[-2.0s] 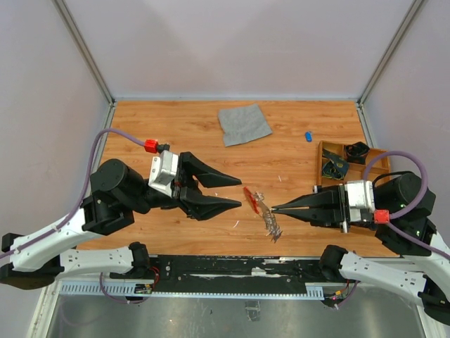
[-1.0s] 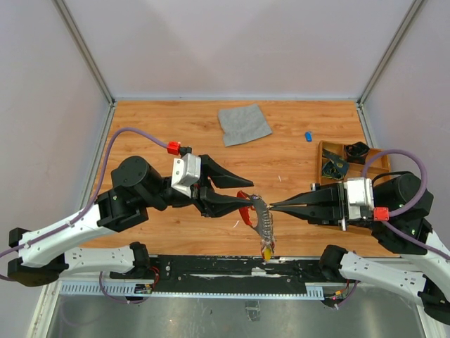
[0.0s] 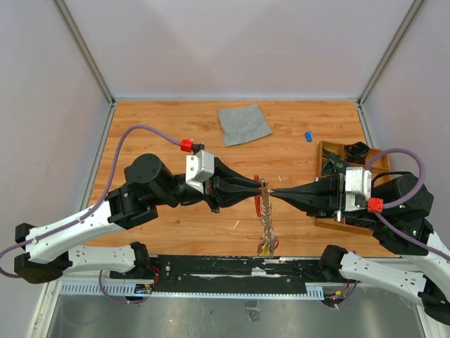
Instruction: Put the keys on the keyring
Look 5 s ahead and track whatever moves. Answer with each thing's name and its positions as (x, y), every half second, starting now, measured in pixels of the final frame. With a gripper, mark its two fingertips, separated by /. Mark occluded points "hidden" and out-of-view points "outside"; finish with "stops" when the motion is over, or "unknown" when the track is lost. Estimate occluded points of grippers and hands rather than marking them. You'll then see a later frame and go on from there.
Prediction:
metal key organizer with red handle: (264, 212) (260, 208) (259, 209) (259, 209) (260, 201) (261, 205) (260, 207) (257, 209) (257, 211) stops
robot's left gripper: (261, 185)/(261, 190) (262, 189)/(262, 194) (262, 193)/(262, 198) (260, 189)/(260, 204) (261, 189)/(261, 202) (264, 193)/(264, 197) (263, 196)/(263, 196) (260, 197)/(260, 197) (266, 198)/(266, 198) stops
robot's right gripper: (269, 190)/(269, 190) (265, 196)/(265, 195) (264, 195)/(264, 194) (267, 192)/(267, 191) (265, 192)/(265, 191) (263, 193)/(263, 192) (263, 193)/(263, 192) (276, 198)/(278, 184) (271, 204)/(271, 193) (267, 206)/(267, 195) (267, 199)/(267, 197)

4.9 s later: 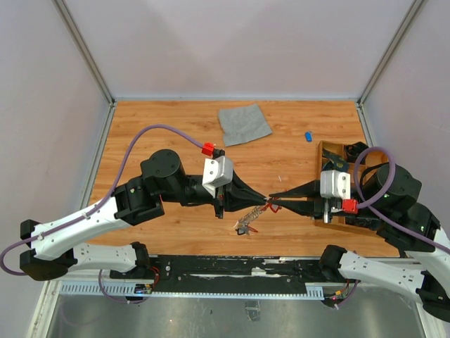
metal key organizer with red handle: (257, 213) (257, 213) (259, 212) (262, 212) (268, 207) (266, 201) (266, 202) (265, 202) (259, 196) (253, 174) (252, 173)
robot's left gripper: (266, 201)/(266, 201) (265, 201)/(265, 201) (265, 196)/(265, 203) (264, 194)/(264, 199) (267, 195)/(267, 198) (267, 193)/(267, 199) (269, 195)/(269, 195) (268, 195)/(268, 195) (263, 182)/(263, 182) (258, 159)/(258, 159) (257, 154)/(257, 154)
robot's right gripper: (267, 199)/(267, 196) (266, 199)/(266, 197) (268, 199)/(268, 198) (271, 197)/(271, 196) (272, 194)/(272, 193) (272, 193)/(272, 192) (270, 193)/(271, 192) (276, 196)/(277, 185) (283, 185)/(291, 167) (272, 182)/(289, 160) (248, 178)/(264, 160)

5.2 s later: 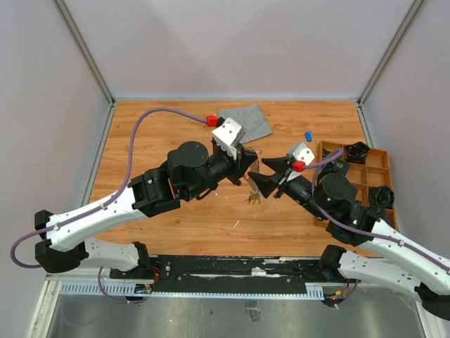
metal key organizer with red handle: (252, 173) (252, 173) (253, 173) (254, 173) (254, 173) (256, 172) (262, 170) (265, 171) (269, 171) (265, 178) (258, 189)
robot's left gripper: (257, 154)/(257, 154) (257, 155)/(257, 155) (256, 154)/(256, 154) (255, 154)/(255, 154) (257, 150)/(257, 150) (256, 151)/(256, 151) (256, 154)/(256, 154) (253, 159)/(253, 159) (241, 161)/(246, 166) (237, 161)/(249, 183) (247, 178)/(250, 189)
robot's right gripper: (249, 171)/(261, 159) (252, 166)/(256, 163) (254, 165)/(255, 164) (254, 165)/(255, 164) (256, 164)/(257, 163) (258, 164)/(259, 164) (265, 162)/(267, 161) (272, 163)/(274, 162) (275, 166)/(276, 165) (274, 172)/(275, 171) (265, 182)/(265, 180)

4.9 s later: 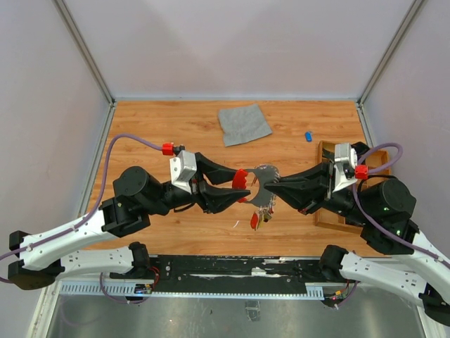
metal key organizer with red handle: (257, 189) (259, 191) (264, 196) (266, 202) (266, 201) (267, 200) stops
robot's left gripper: (246, 175)/(250, 190) (249, 190)/(250, 190) (254, 198)/(254, 199) (255, 200)/(255, 201) (255, 200)/(255, 201) (255, 199)/(255, 200) stops
robot's right gripper: (265, 181)/(265, 180) (268, 187)/(269, 181) (292, 197)/(295, 182) (287, 197)/(290, 184) (286, 195)/(289, 183) (284, 195)/(288, 180) (285, 192)/(287, 185) (291, 193)/(293, 185) (290, 195)/(292, 187) (290, 196)/(292, 187) (288, 199)/(291, 186)

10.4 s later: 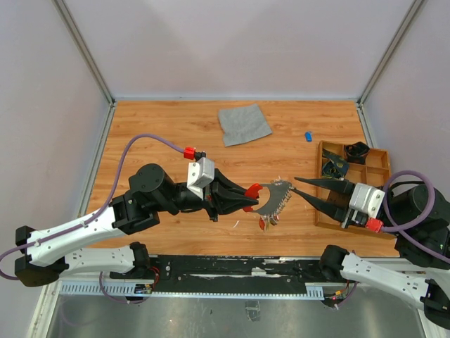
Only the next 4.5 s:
metal key organizer with red handle: (269, 199) (269, 199) (269, 199) (271, 201) (277, 206) (269, 202) (263, 203) (261, 200) (260, 205) (261, 212)
robot's left gripper: (258, 198)/(258, 199) (258, 198)/(258, 199) (258, 198)/(258, 199) (260, 194)/(260, 201) (260, 183)/(264, 200) (255, 181)/(259, 191) (259, 195)/(260, 198) (262, 192)/(264, 205) (263, 189)/(264, 201) (263, 194)/(264, 198)
robot's right gripper: (289, 186)/(292, 178) (290, 187)/(291, 182) (290, 187)/(291, 185) (293, 188)/(293, 187) (291, 191)/(291, 190) (275, 190)/(275, 190) (273, 191)/(273, 191) (268, 191)/(268, 190) (265, 195)/(265, 194) (263, 195)/(263, 195)

